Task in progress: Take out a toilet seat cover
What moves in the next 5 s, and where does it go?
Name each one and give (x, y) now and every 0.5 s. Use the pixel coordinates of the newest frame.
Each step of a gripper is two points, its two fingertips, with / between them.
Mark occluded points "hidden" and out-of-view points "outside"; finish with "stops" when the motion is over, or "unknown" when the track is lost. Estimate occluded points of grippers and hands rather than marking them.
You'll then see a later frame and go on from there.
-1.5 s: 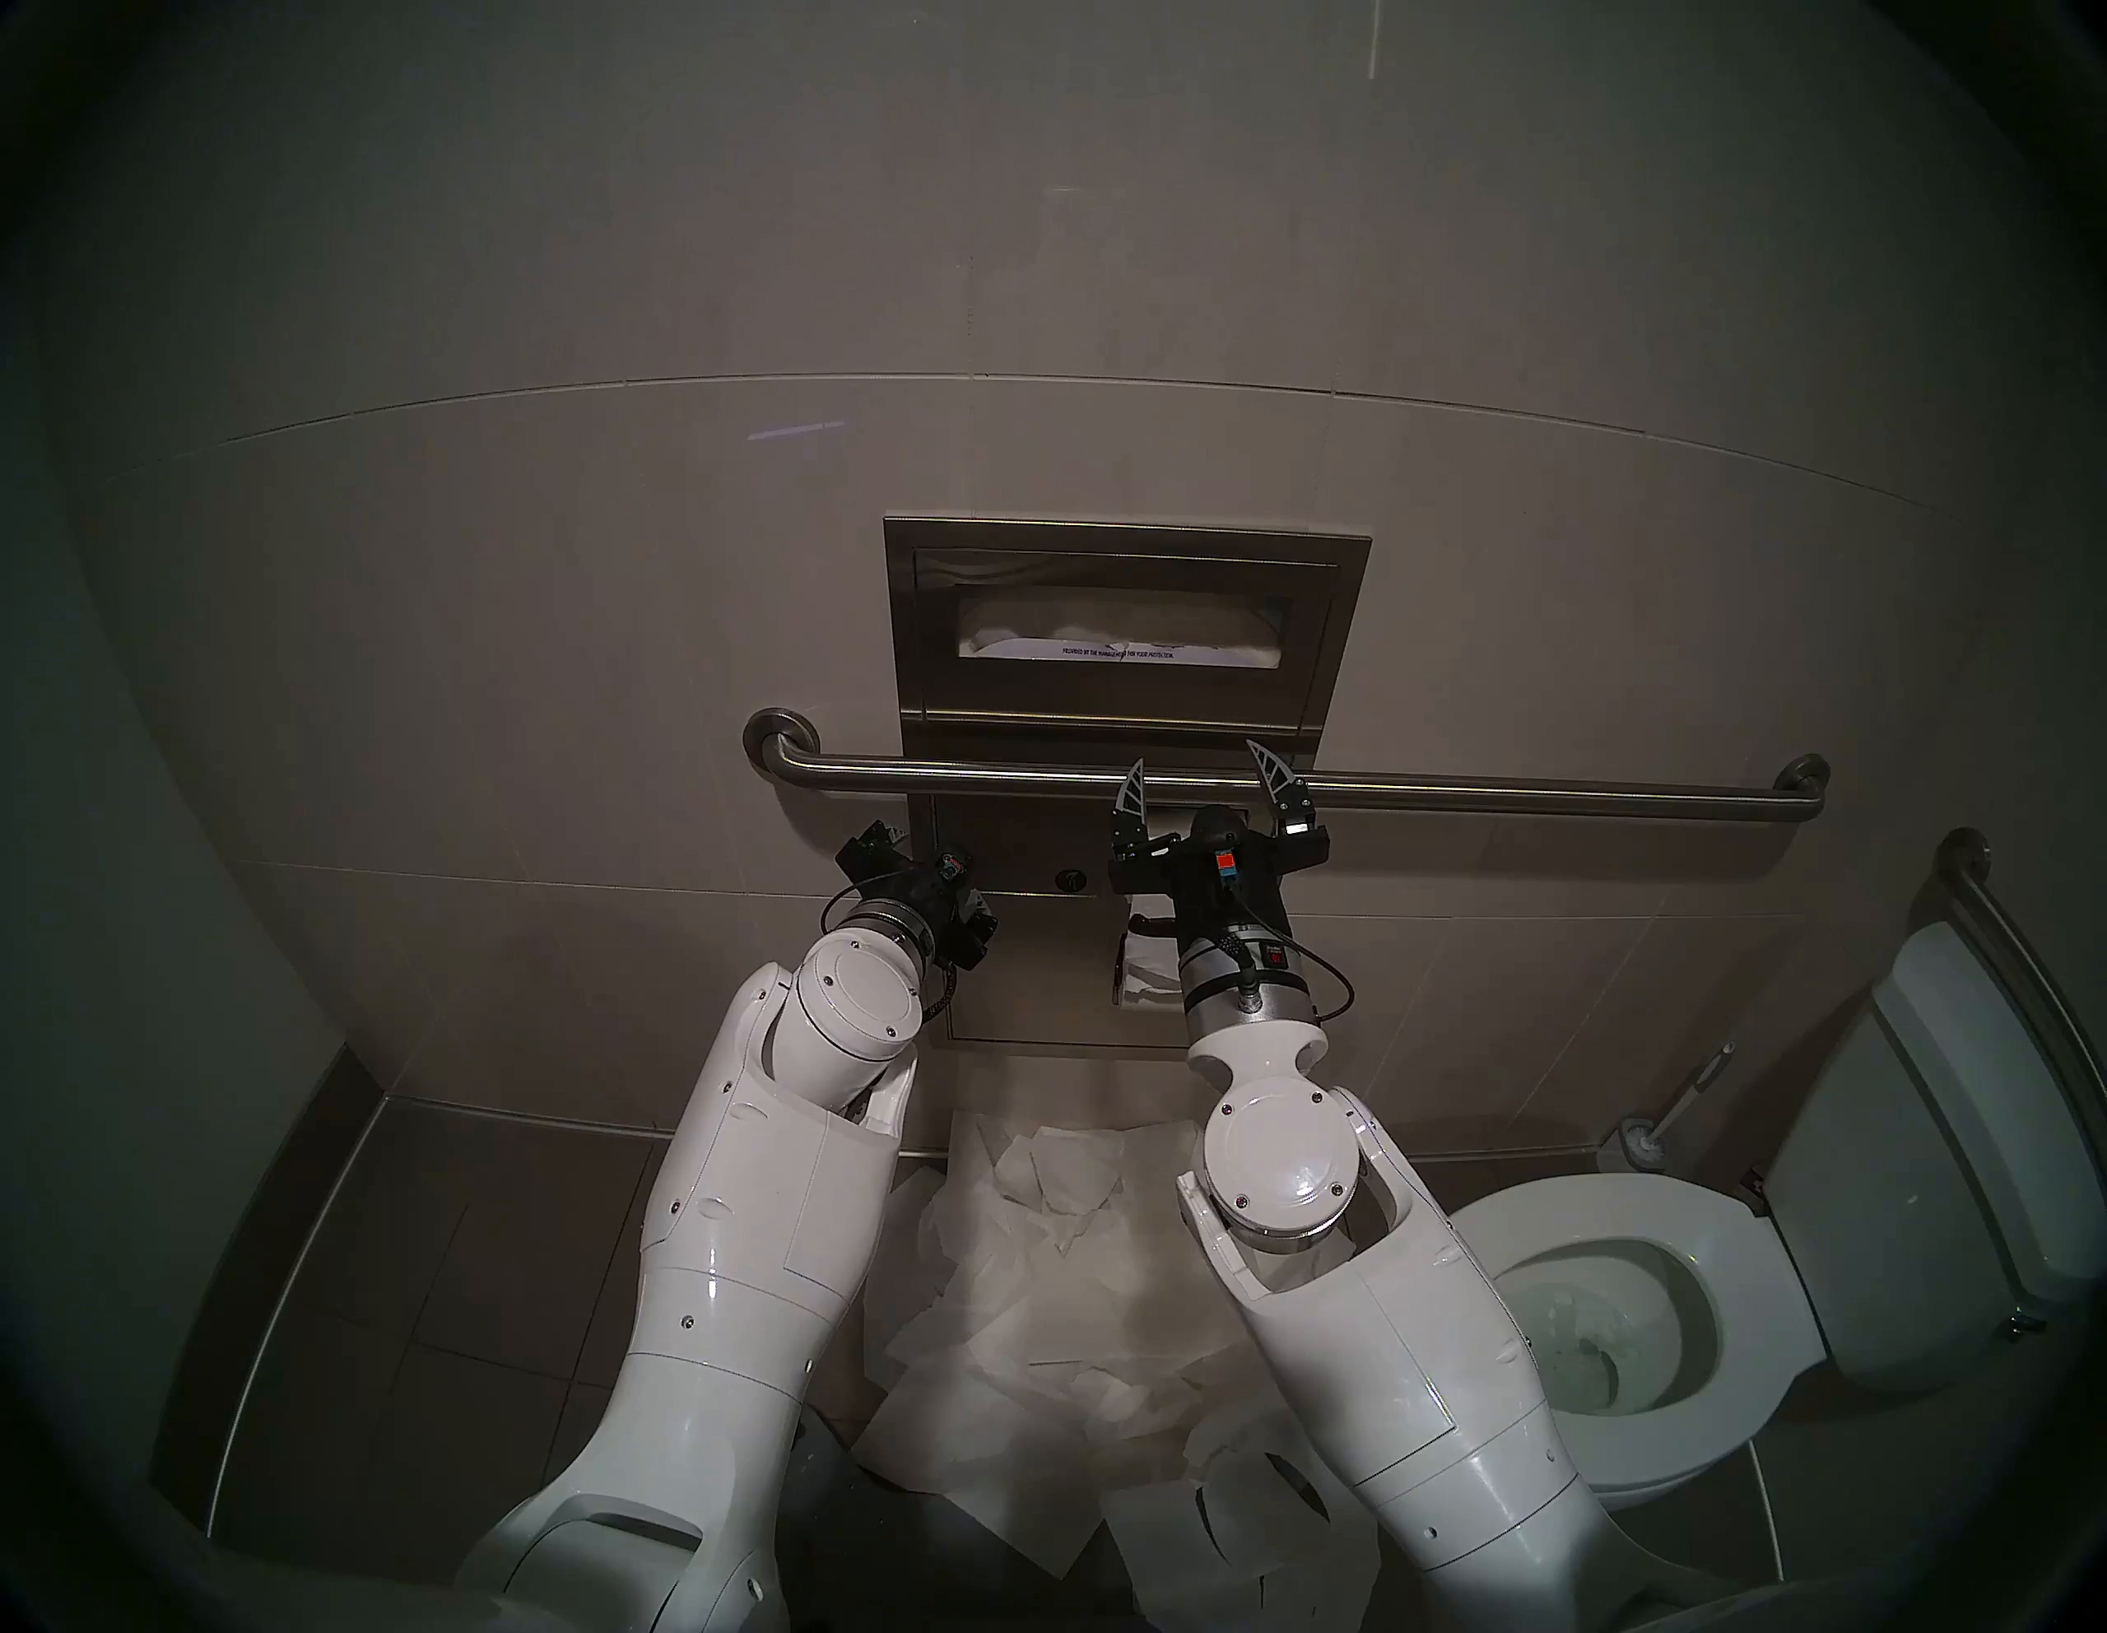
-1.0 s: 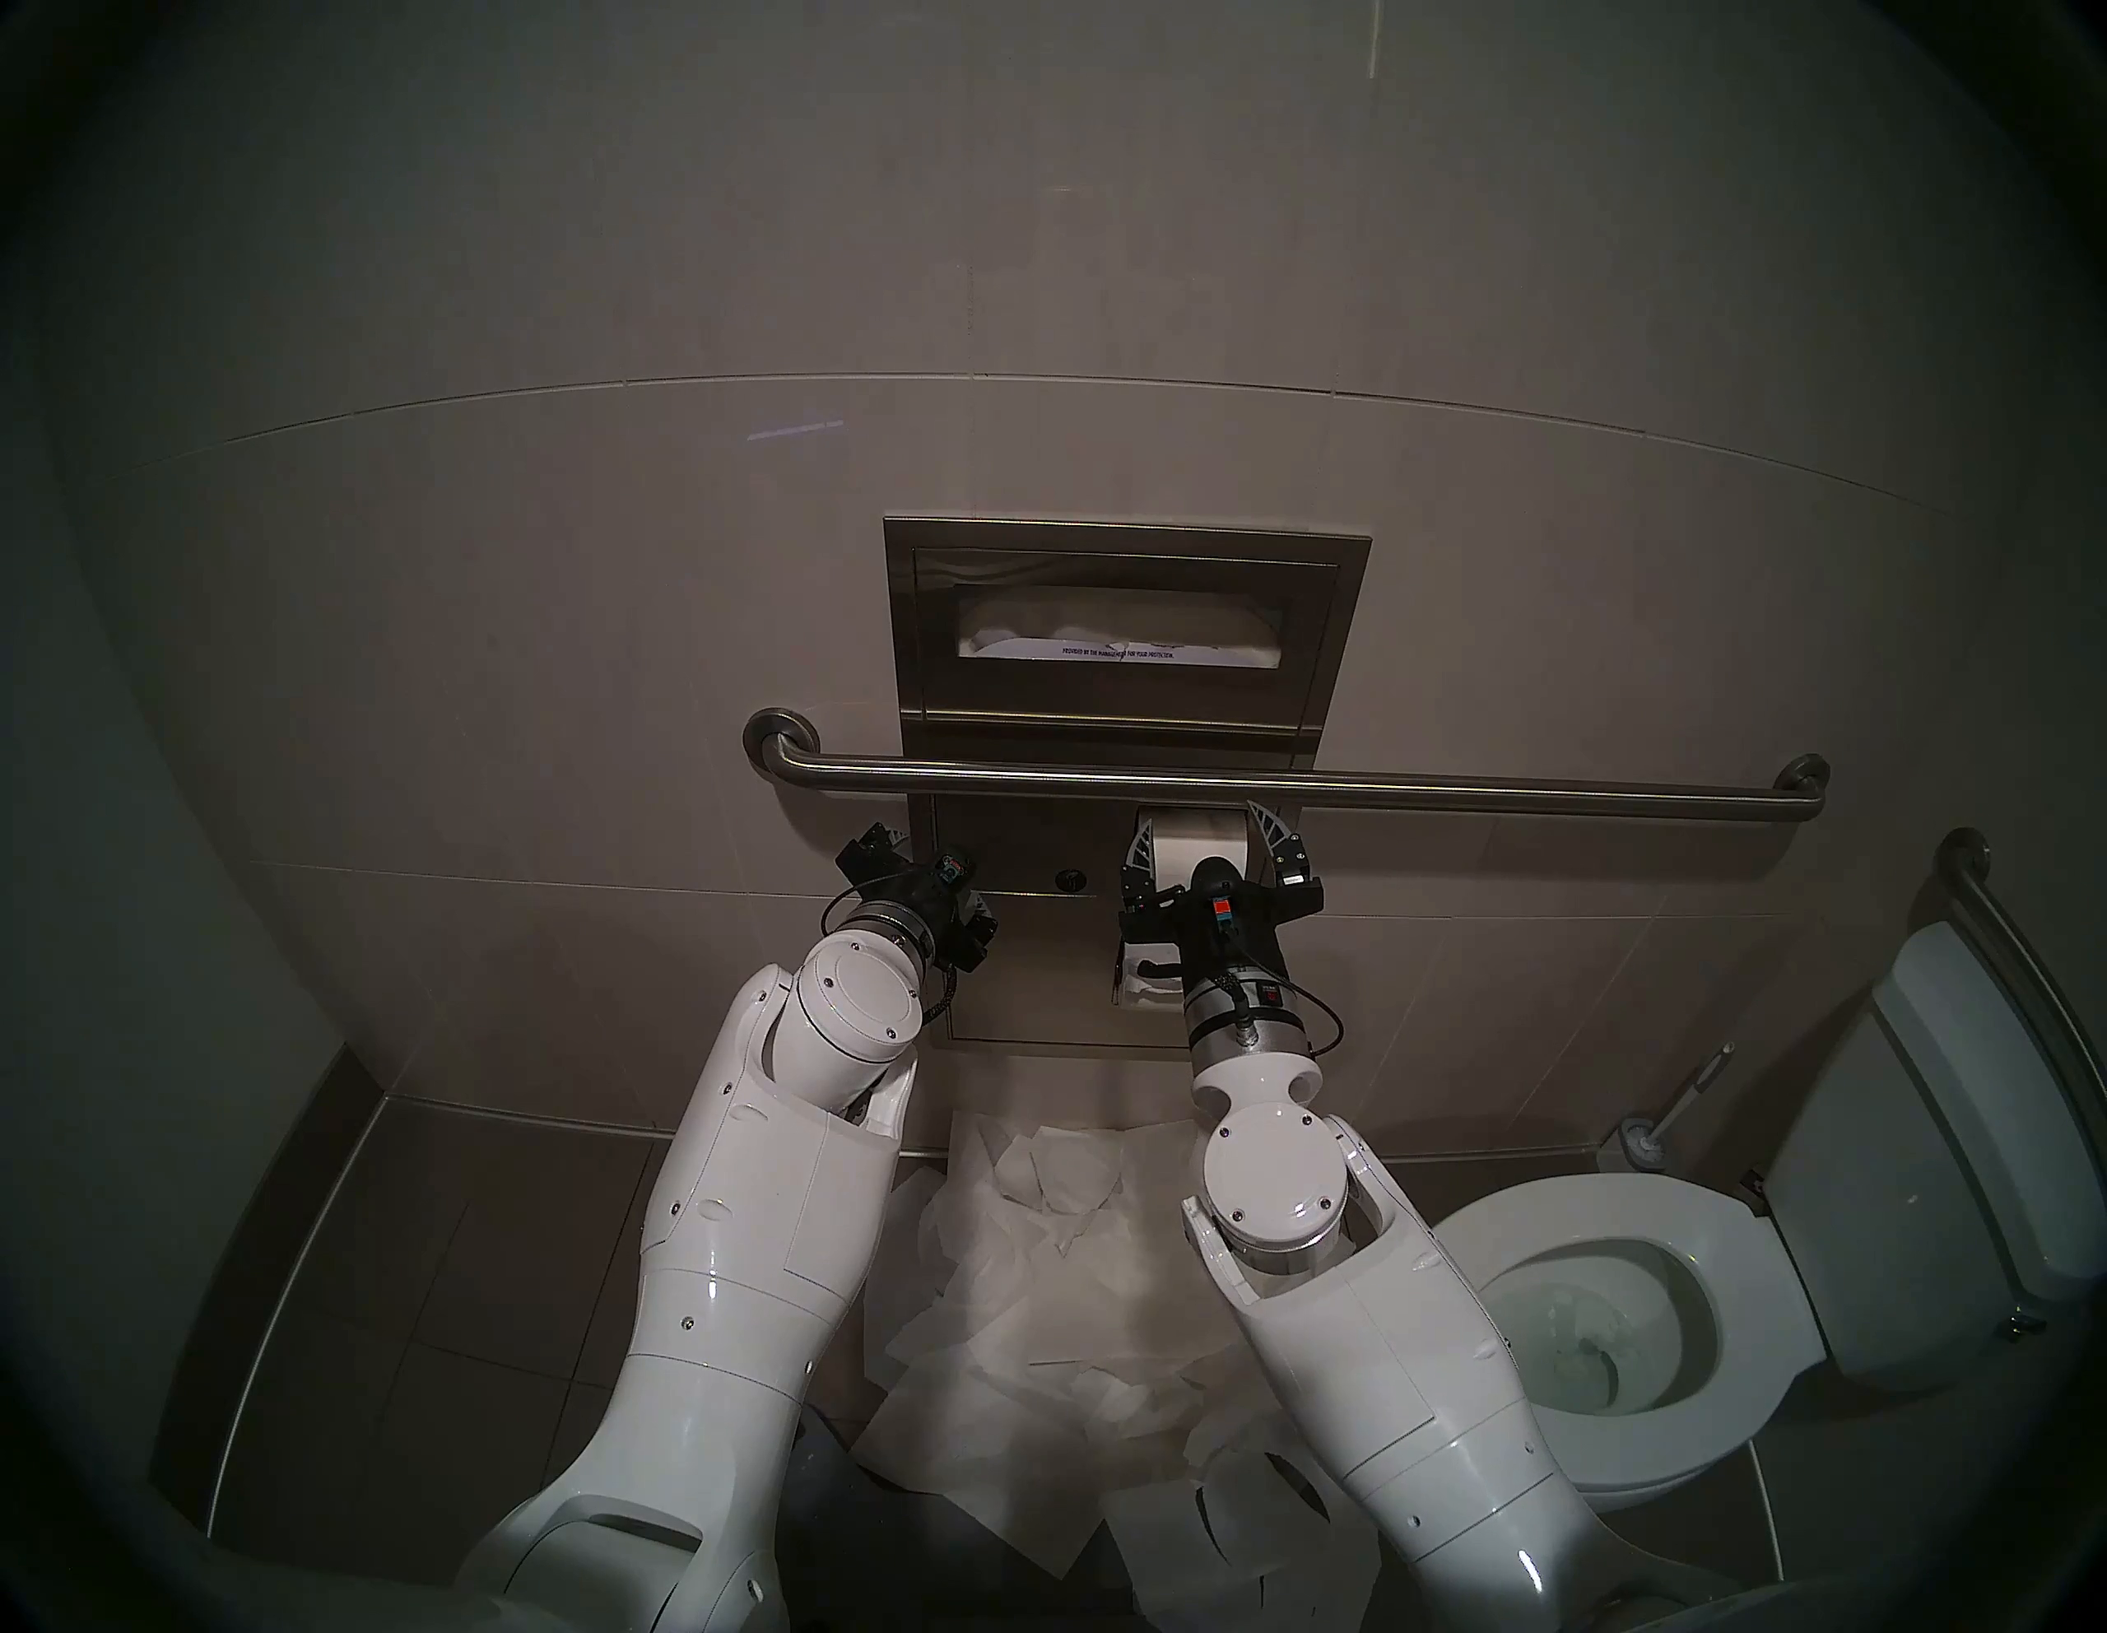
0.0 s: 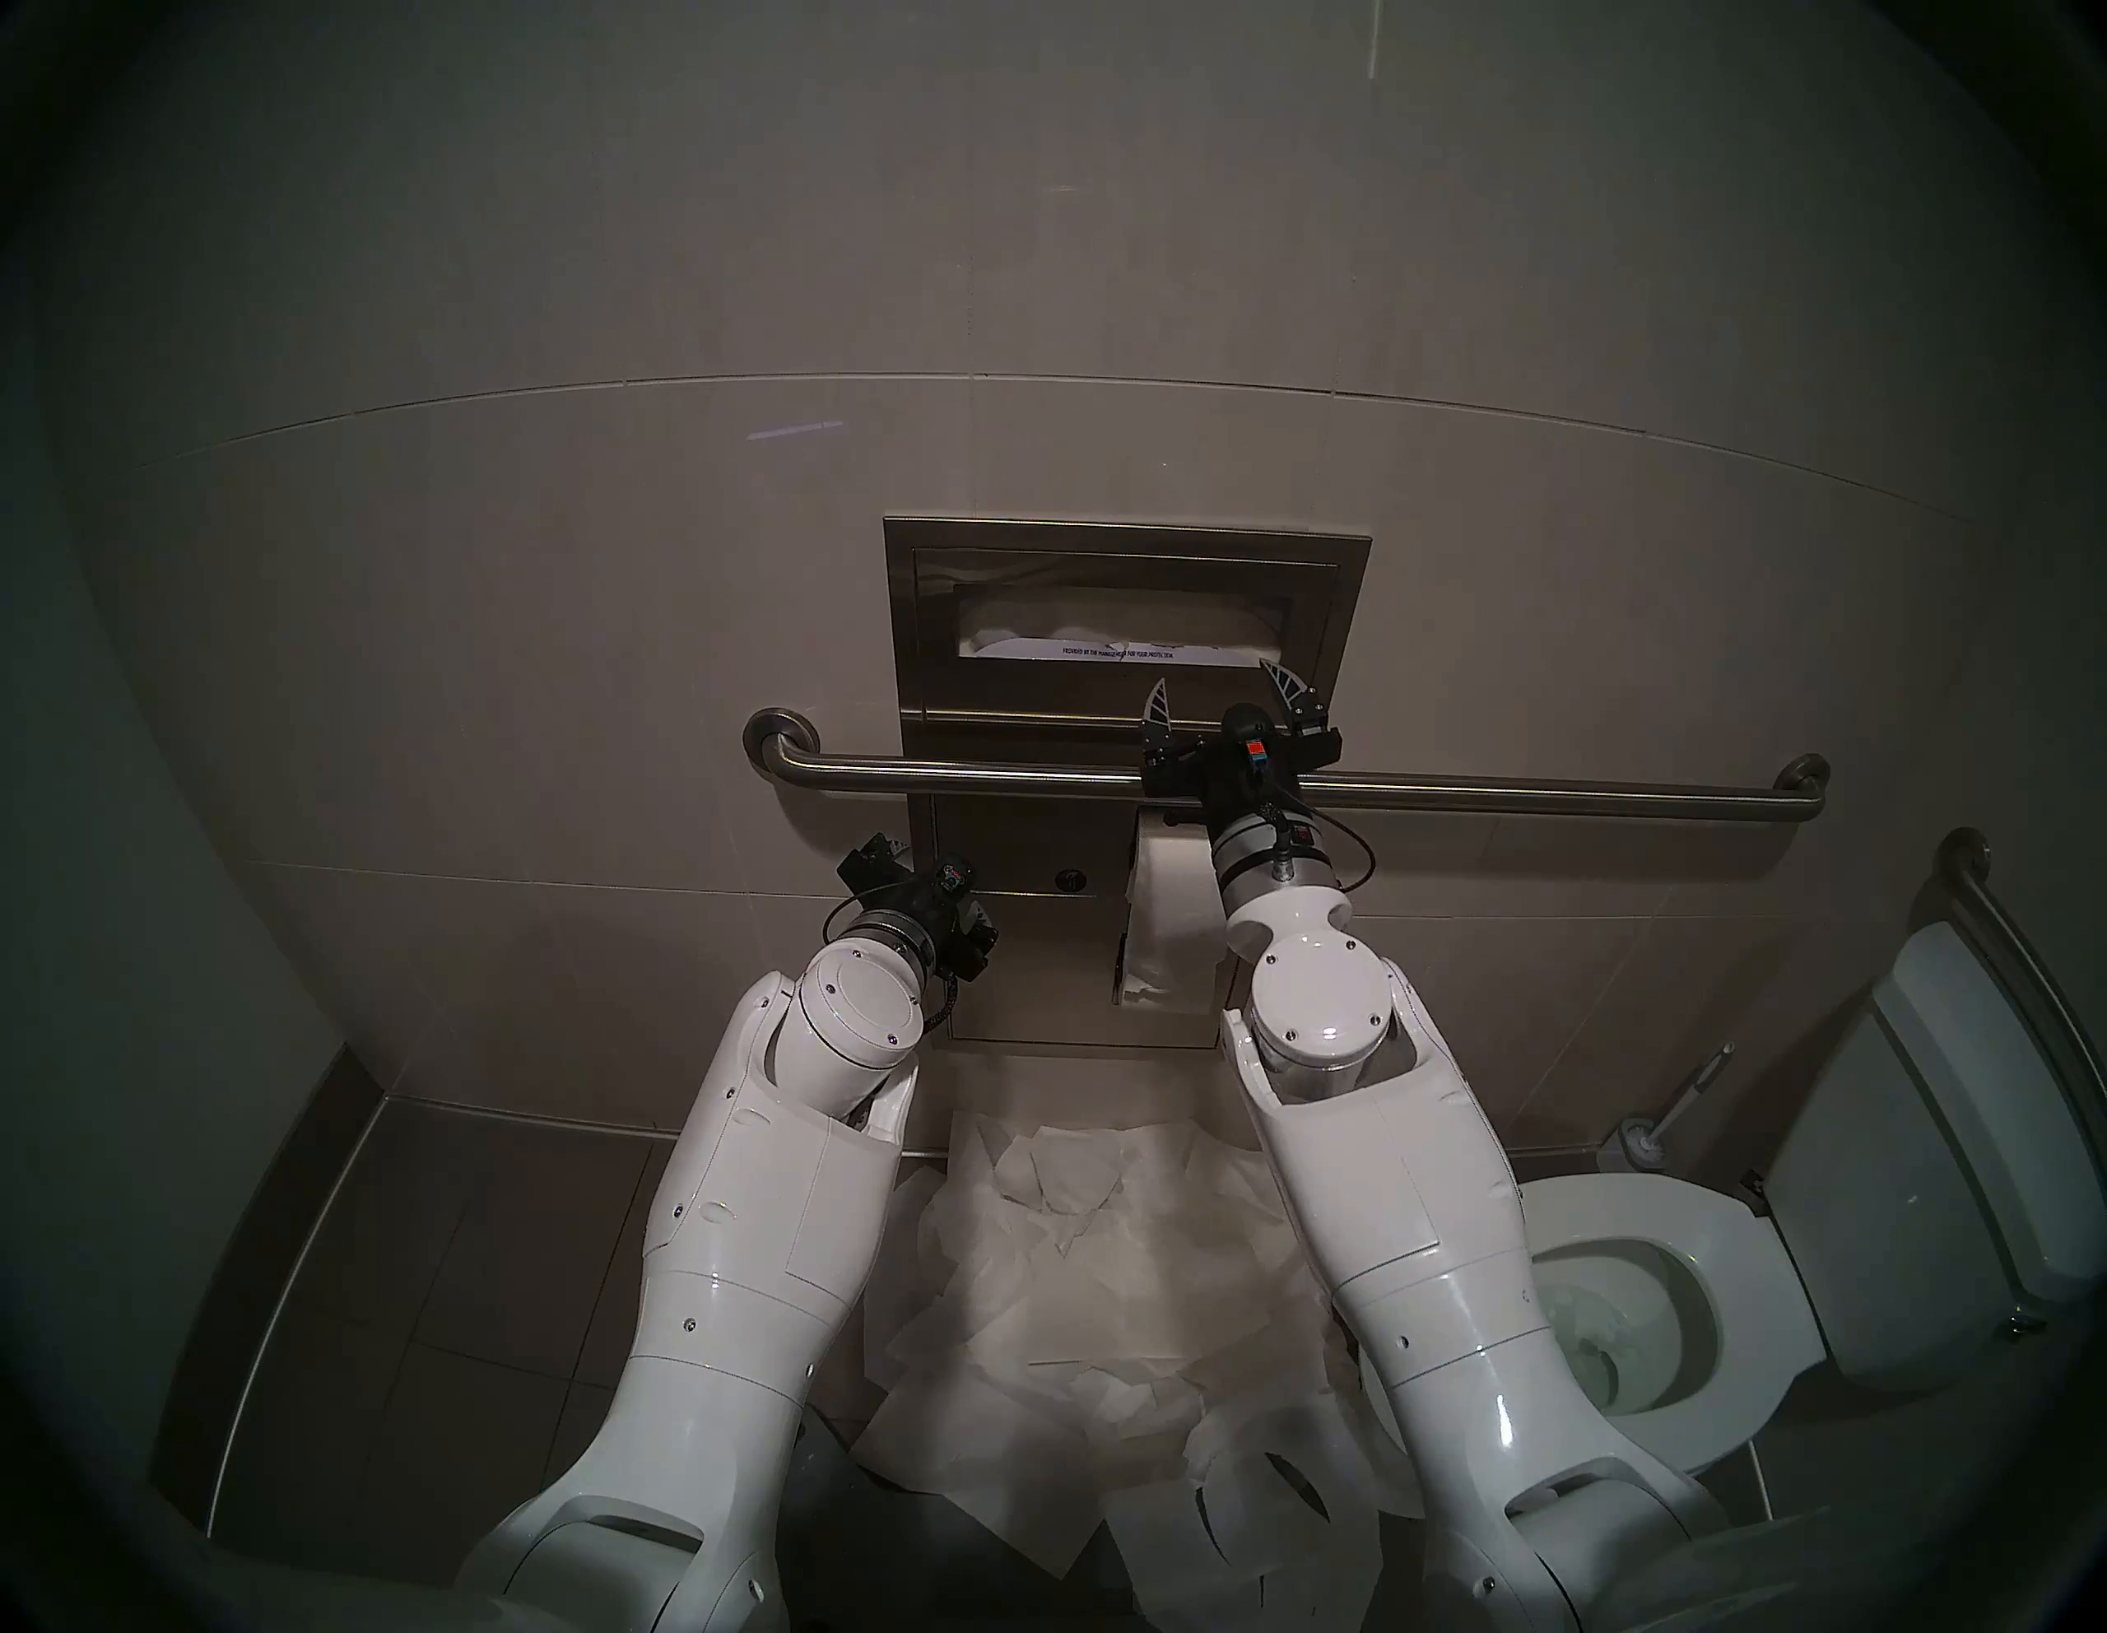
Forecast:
robot's right gripper: (1271, 697)/(1175, 715) (1249, 674)/(1158, 695) (1253, 653)/(1165, 673) (1239, 669)/(1157, 687) (1240, 633)/(1158, 650) (1234, 633)/(1154, 645) (1223, 642)/(1146, 647) (1233, 621)/(1156, 618) (1245, 633)/(1172, 617) (1240, 630)/(1200, 616) (1193, 627)/(1191, 627)

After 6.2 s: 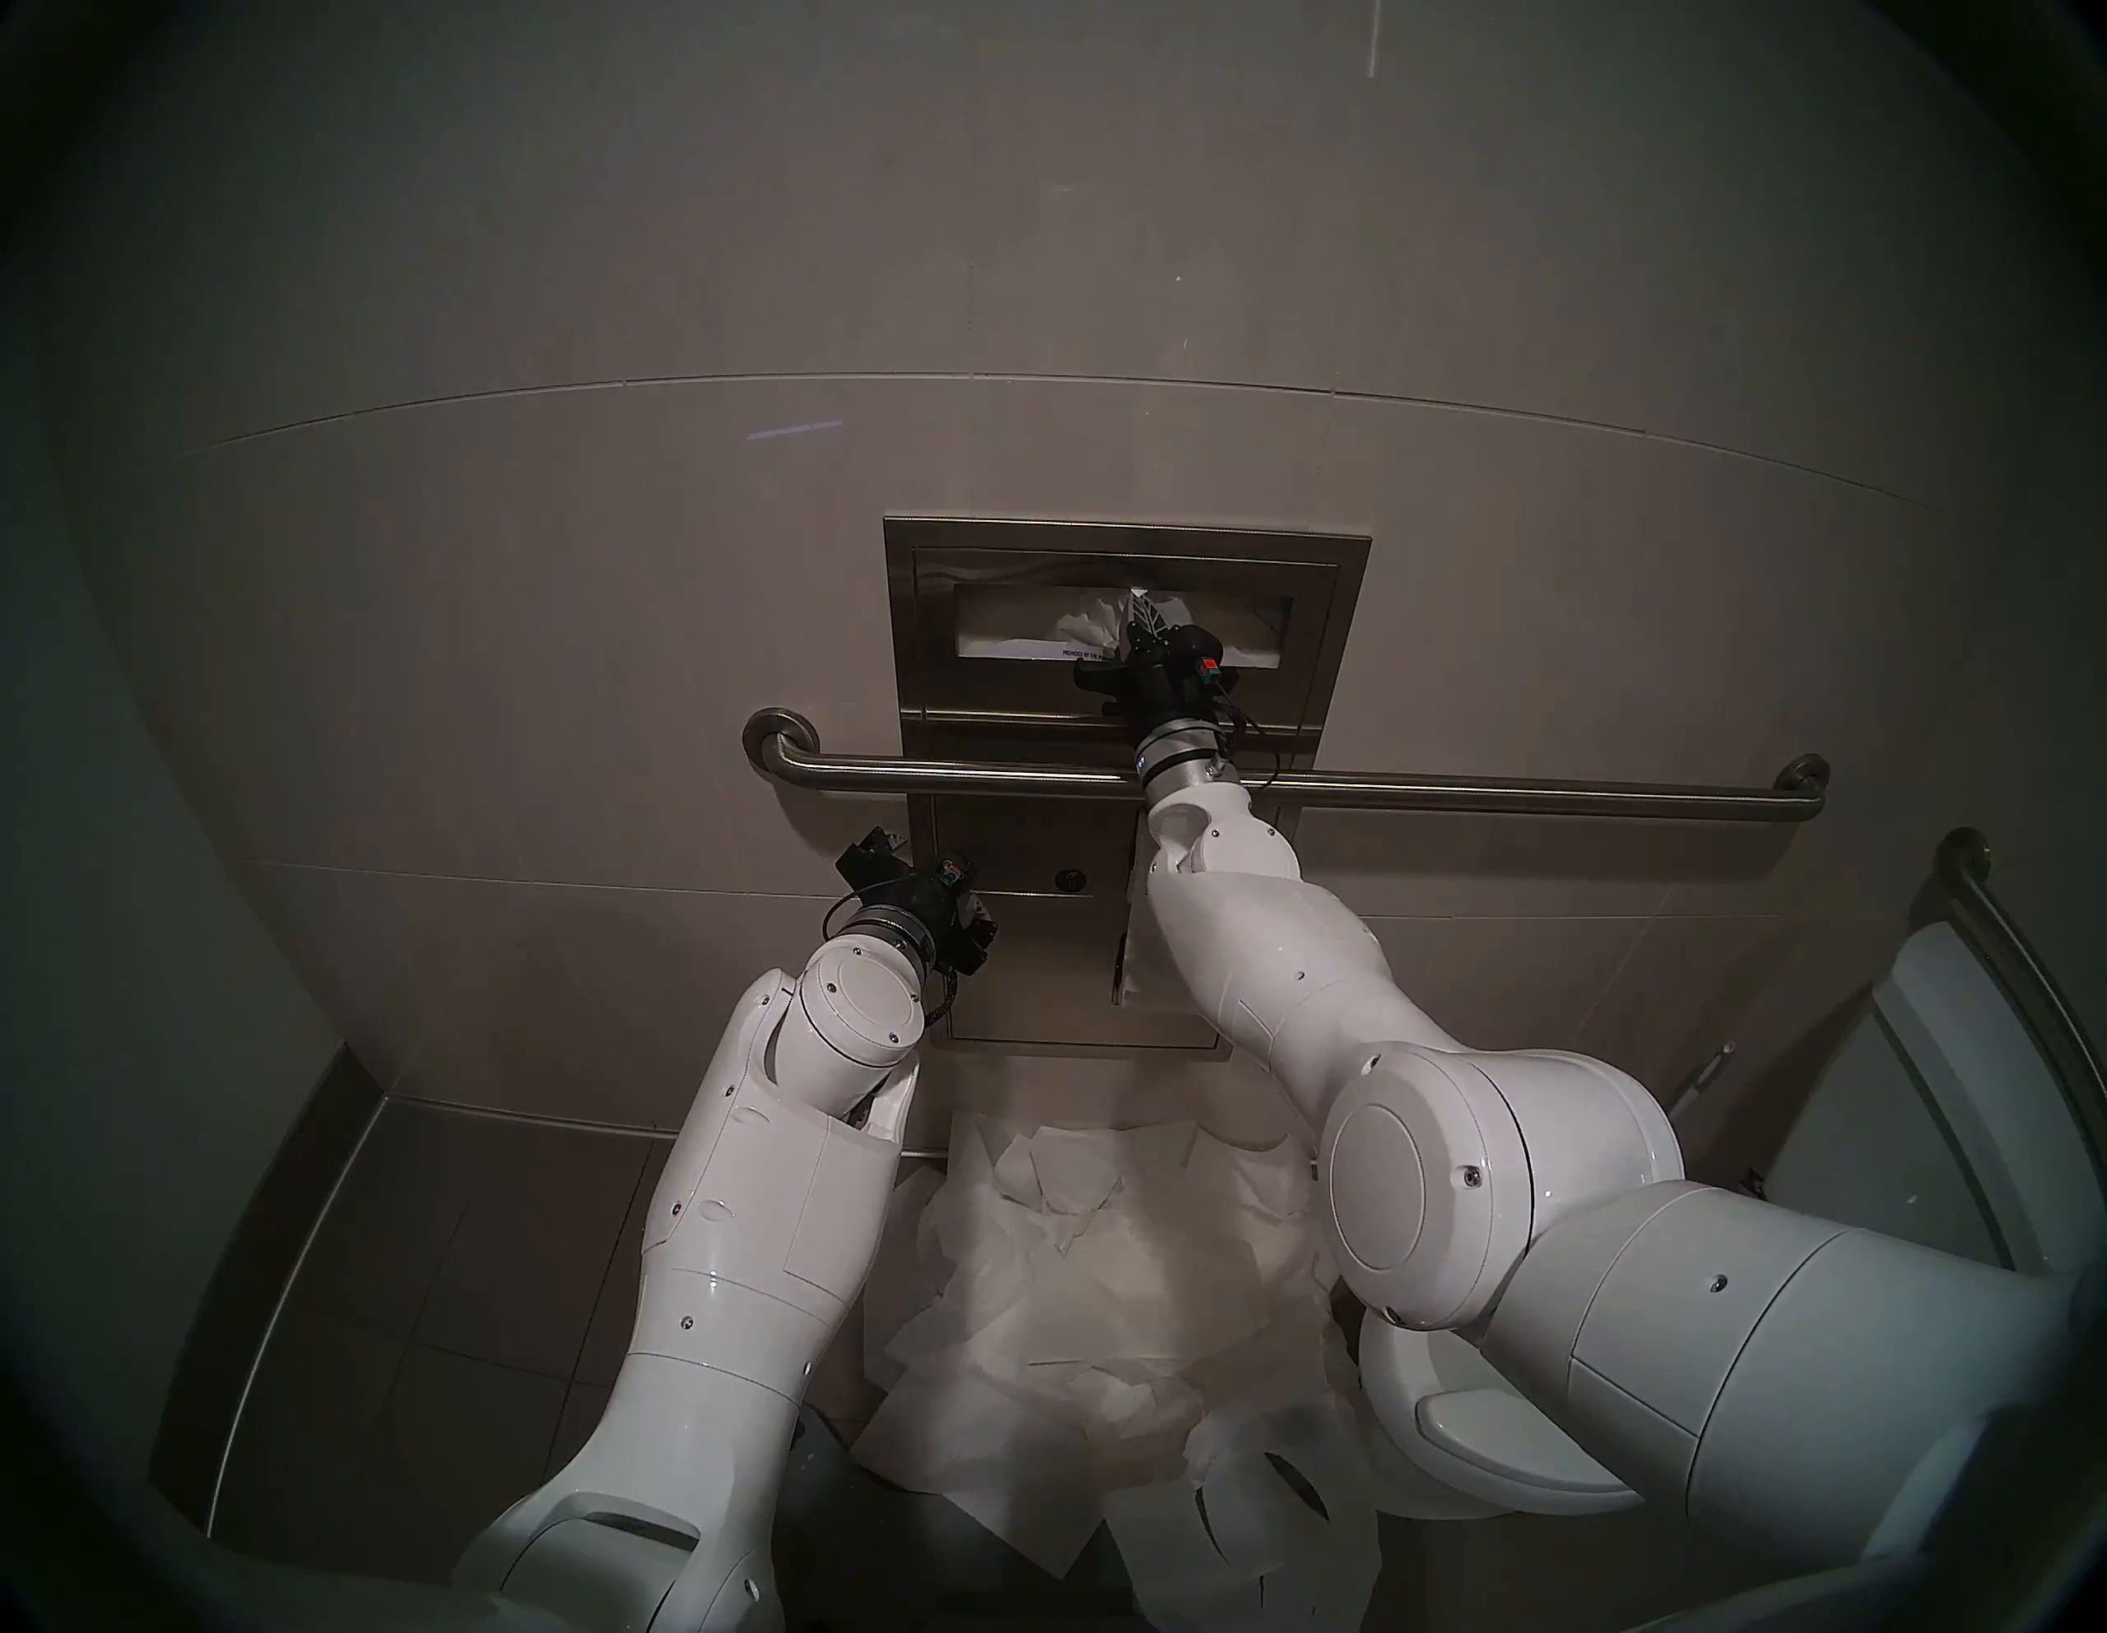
robot's left gripper: (899, 852)/(964, 908) (899, 851)/(964, 907) (899, 852)/(964, 908) (899, 852)/(964, 908) (899, 852)/(964, 908) (900, 852)/(965, 908) (900, 852)/(965, 908) (915, 802)/(968, 869) (954, 724)/(997, 799) (1009, 717)/(1033, 796) (1018, 699)/(1038, 776)
robot's right gripper: (1143, 620)/(1142, 620) (1155, 704)/(1153, 704) (1153, 739)/(1151, 739) (1166, 754)/(1164, 754) (1169, 745)/(1164, 745) (1202, 745)/(1127, 743) stops

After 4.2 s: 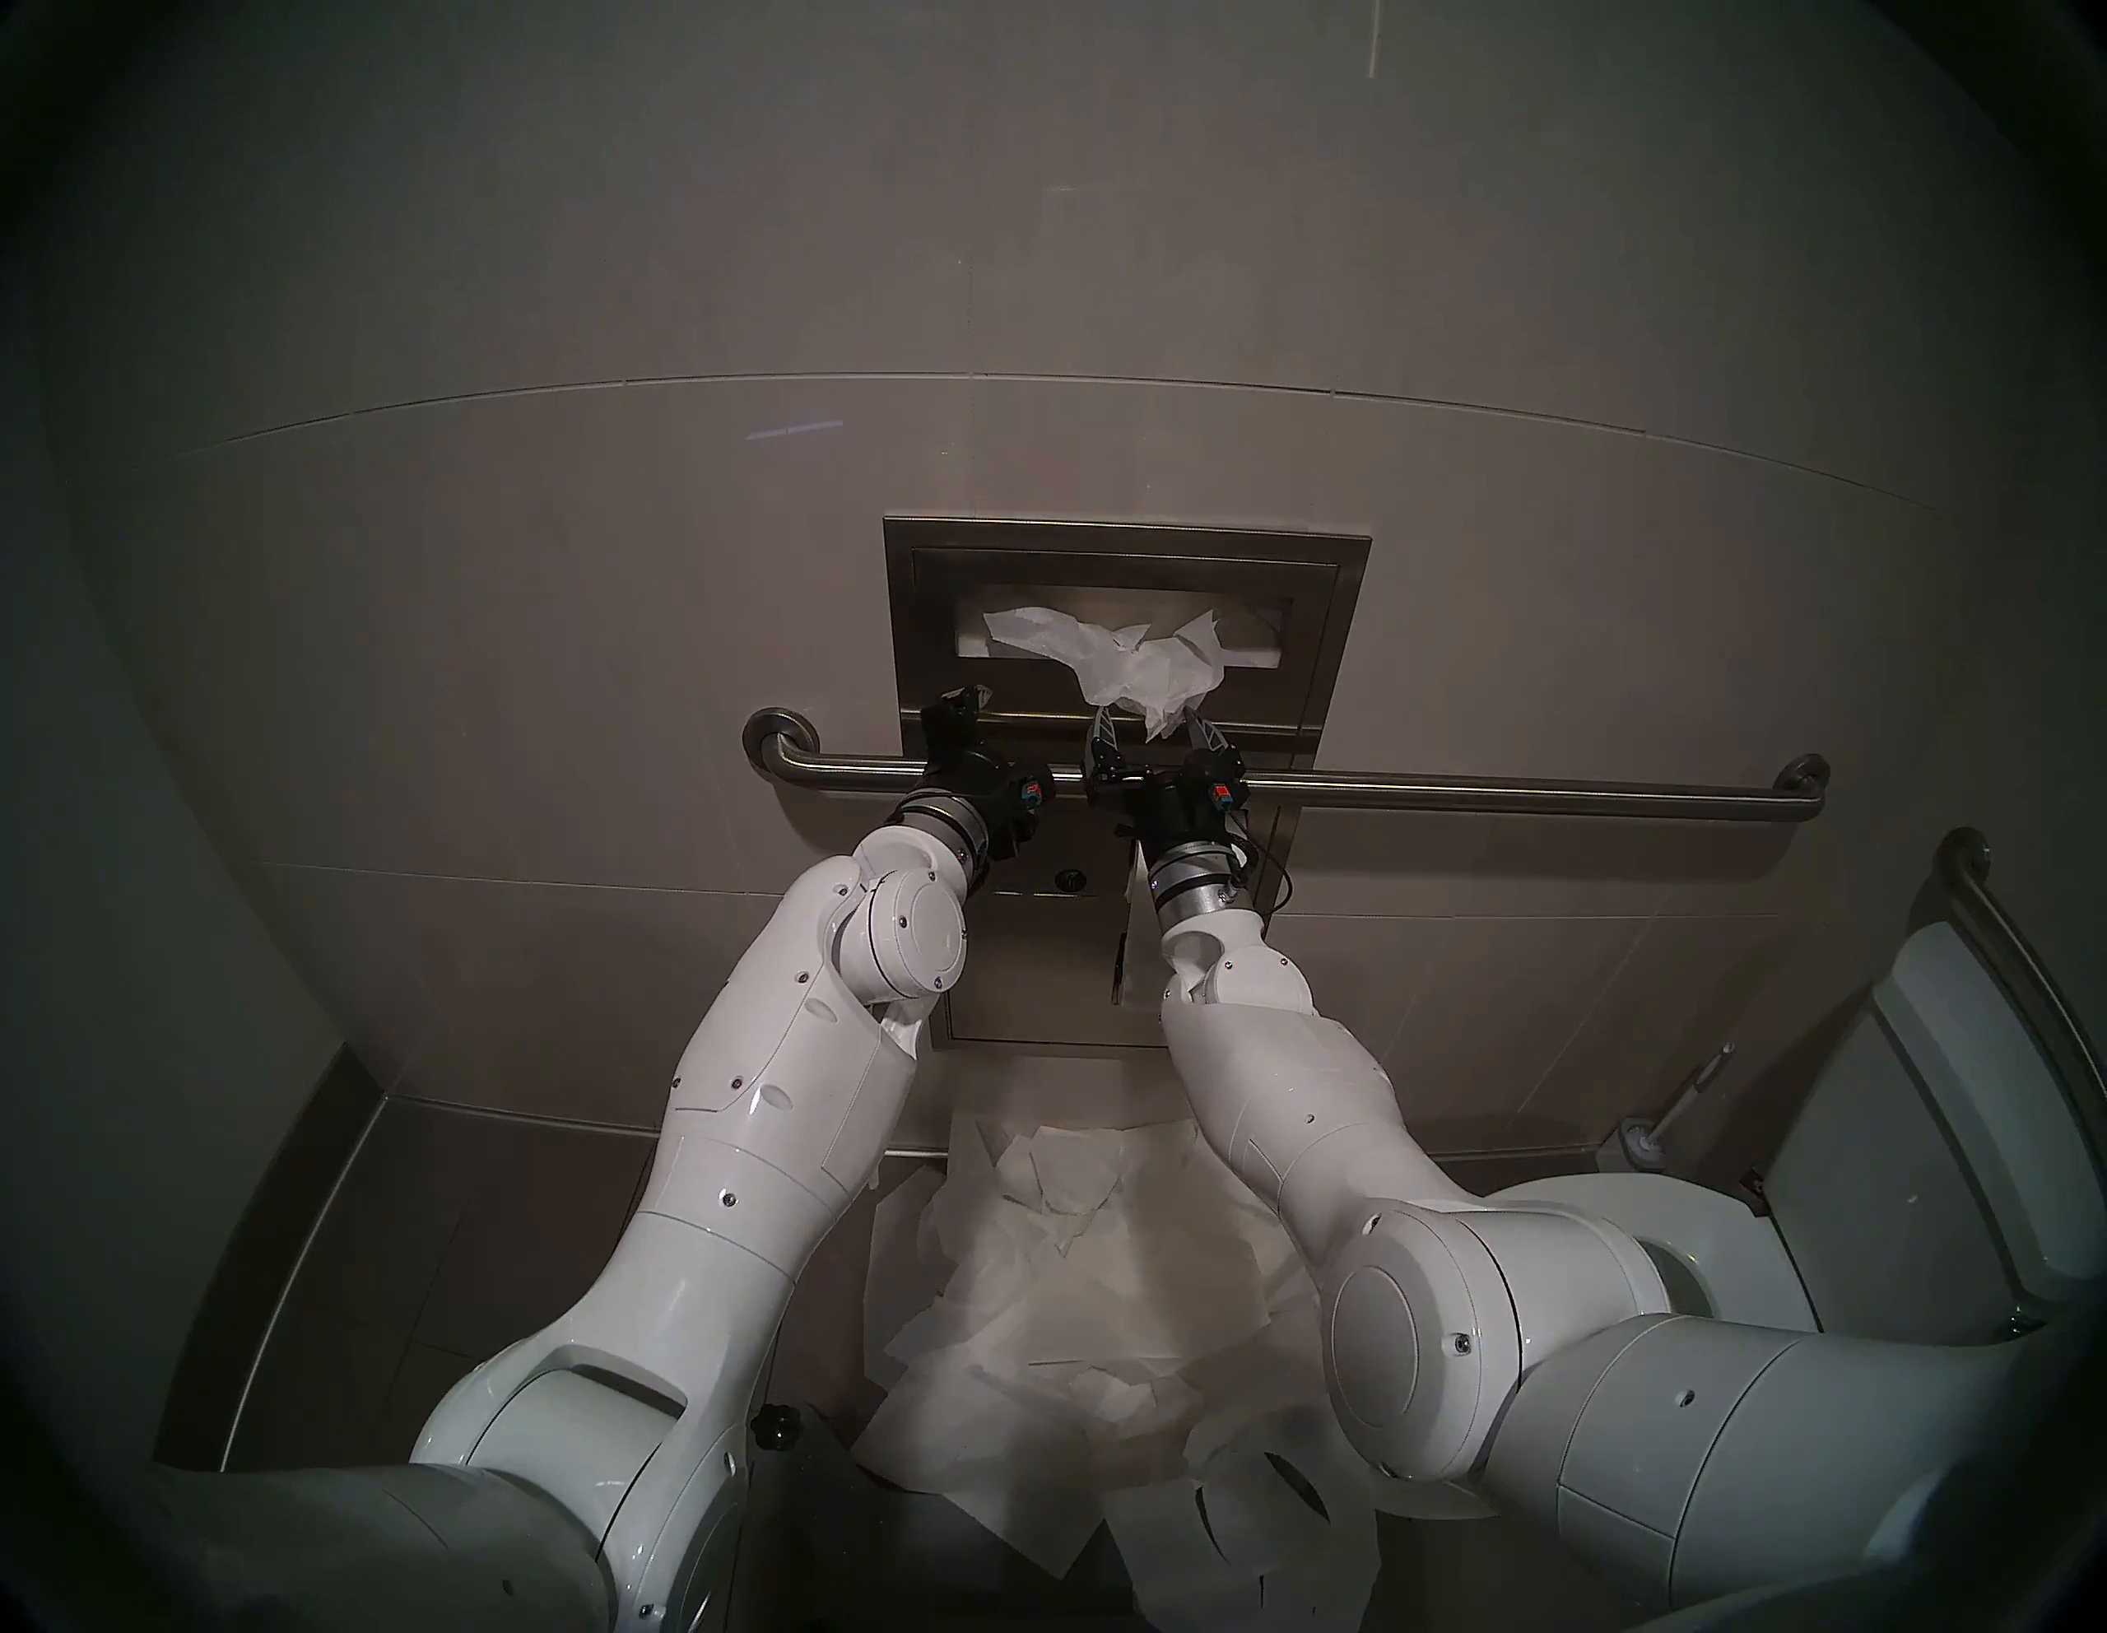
robot's left gripper: (978, 709)/(1015, 786) (1017, 719)/(1036, 797) (1021, 648)/(1047, 726) (1048, 552)/(1083, 636) (995, 664)/(1029, 742) (994, 642)/(1023, 720) (1030, 602)/(1055, 683) (1007, 596)/(1034, 676) (1002, 608)/(1028, 686) (1012, 603)/(1036, 681) (1026, 624)/(1035, 656)

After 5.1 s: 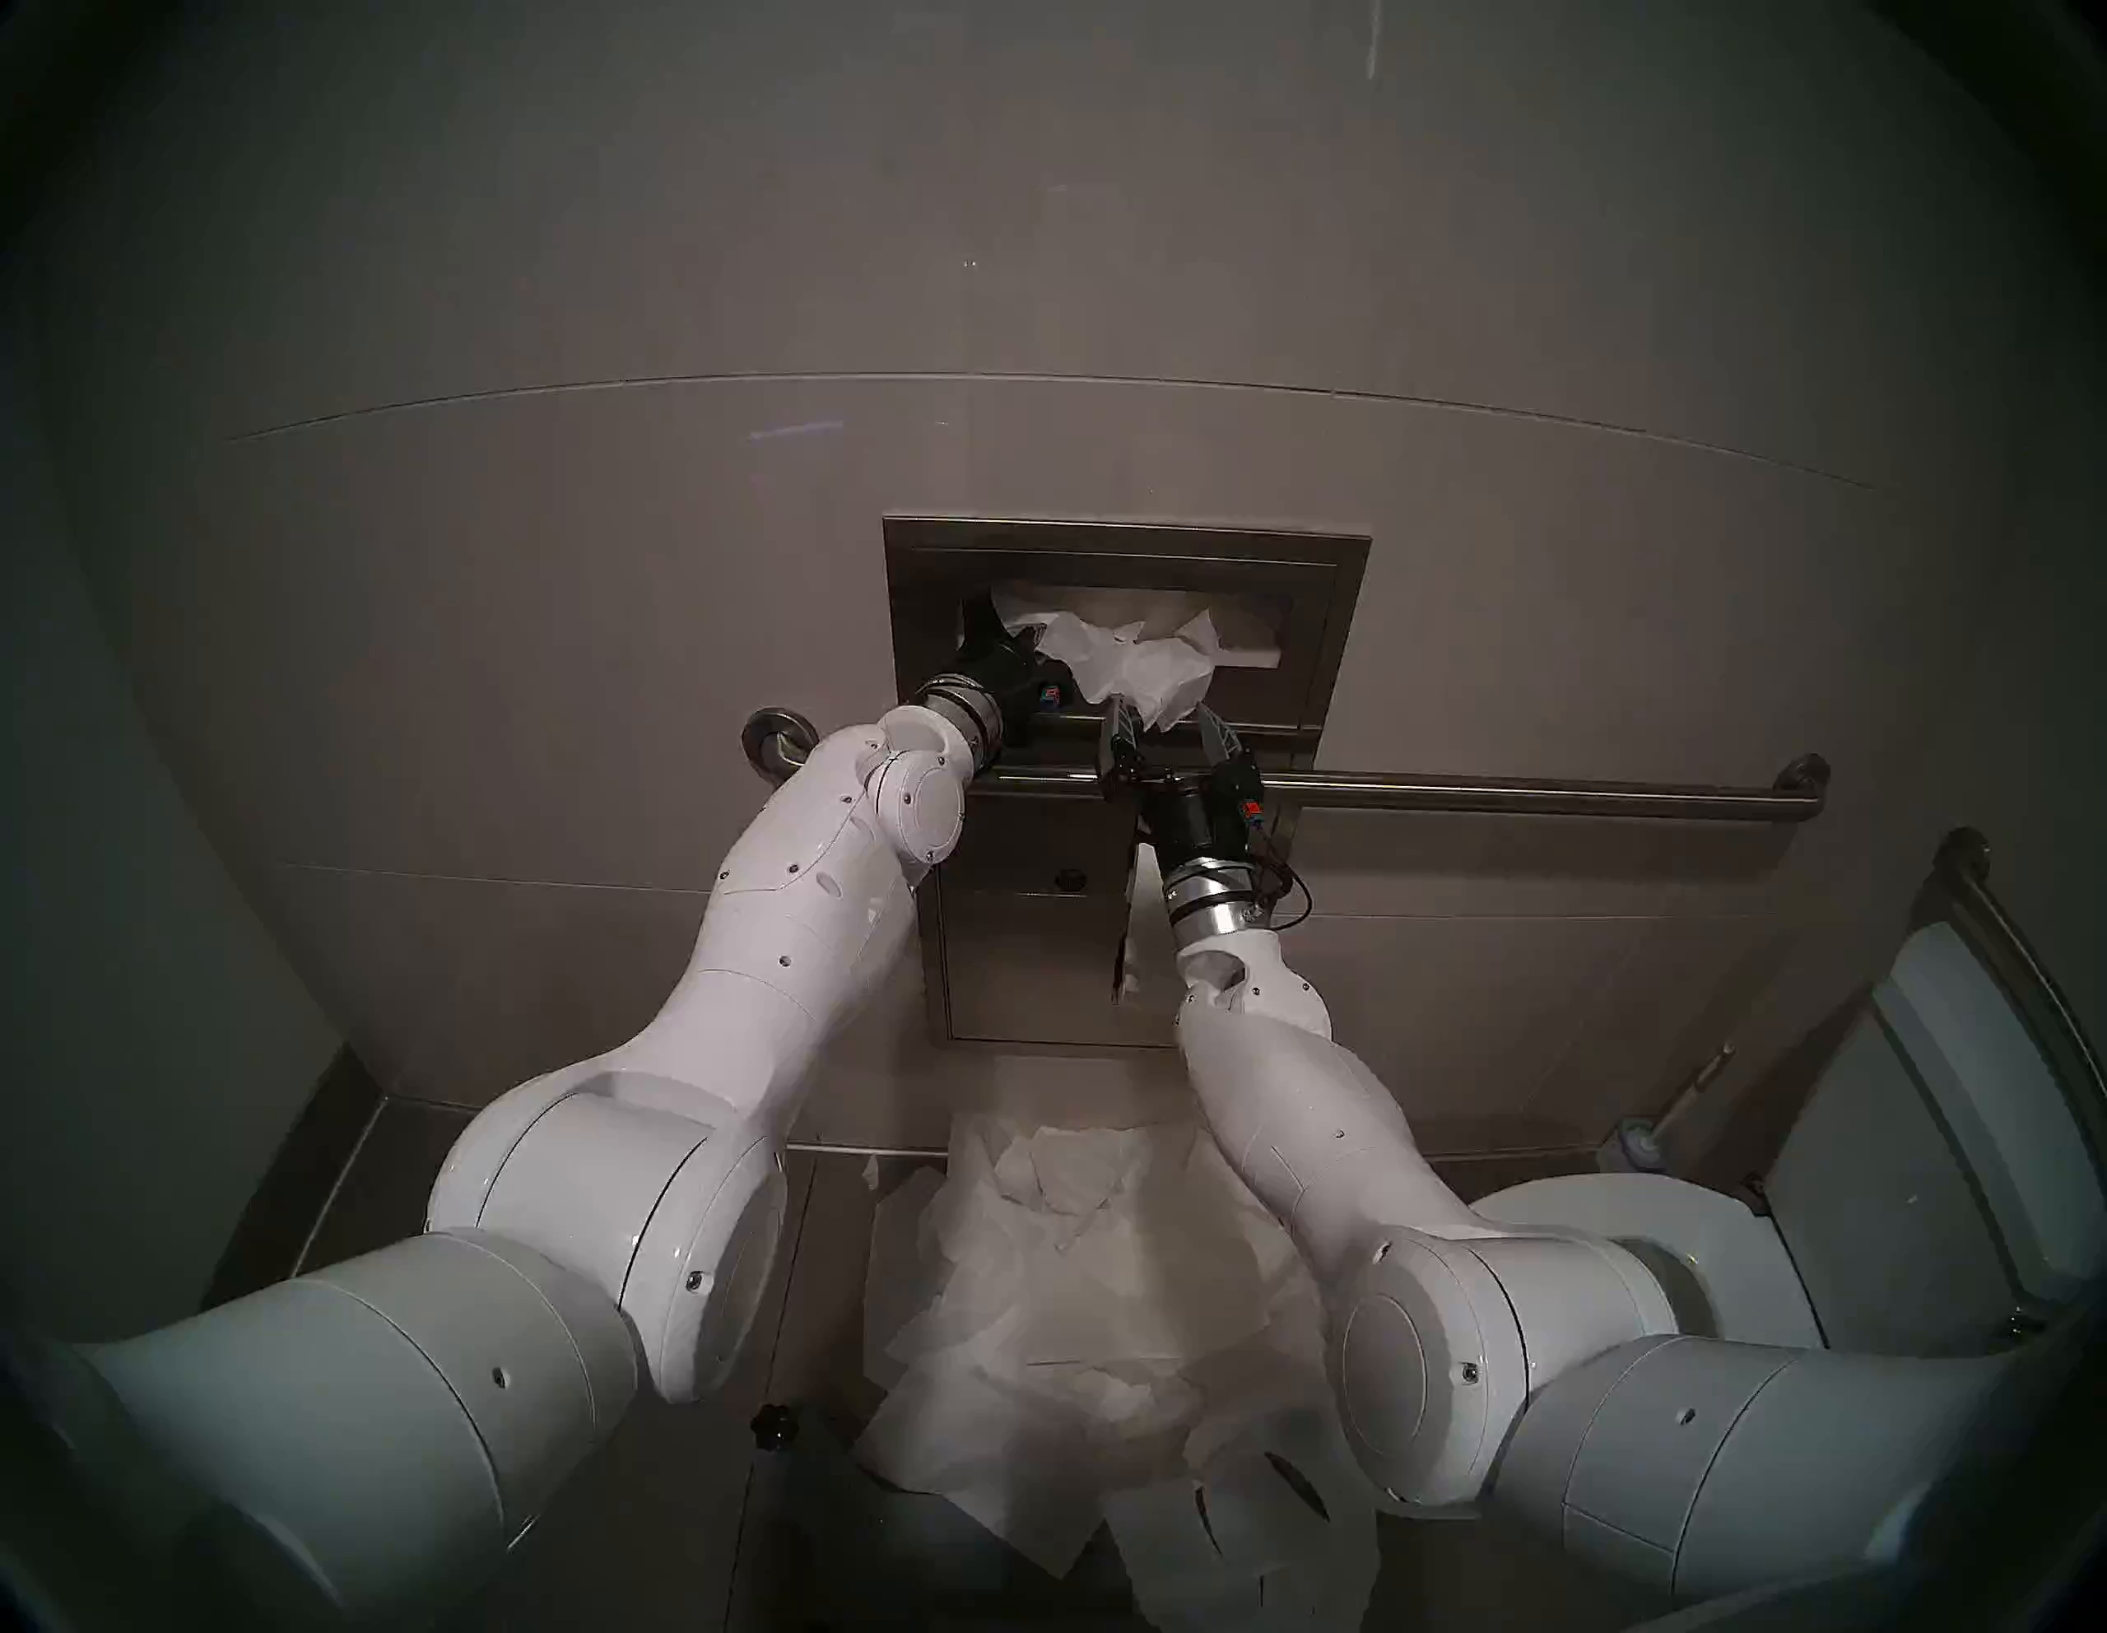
white paper toilet seat cover: (1119, 658) (1116, 649) (1113, 639) (1112, 620) (1108, 613) (1102, 621) (1112, 650) (1123, 664) (1140, 644) stops
robot's left gripper: (1026, 619)/(1037, 660) (1031, 635)/(1031, 638) (1032, 625)/(1033, 628) (1046, 605)/(1047, 608) (1028, 607)/(1029, 610) (1040, 683)/(1042, 686) (1031, 701)/(1033, 704) (1038, 703)/(1039, 706) (1044, 687)/(1046, 690) (1039, 683)/(1041, 687) (1026, 669)/(1028, 672)
robot's right gripper: (1206, 738)/(1131, 731) (1217, 735)/(1142, 728) (1187, 702)/(1185, 702) (1166, 607)/(1164, 607) (1138, 587)/(1136, 588) (1123, 562)/(1121, 562) (1111, 607)/(1108, 608) (1126, 646)/(1123, 646) (1123, 583)/(1120, 584) (1122, 578)/(1119, 579) (1159, 559)/(1156, 560)

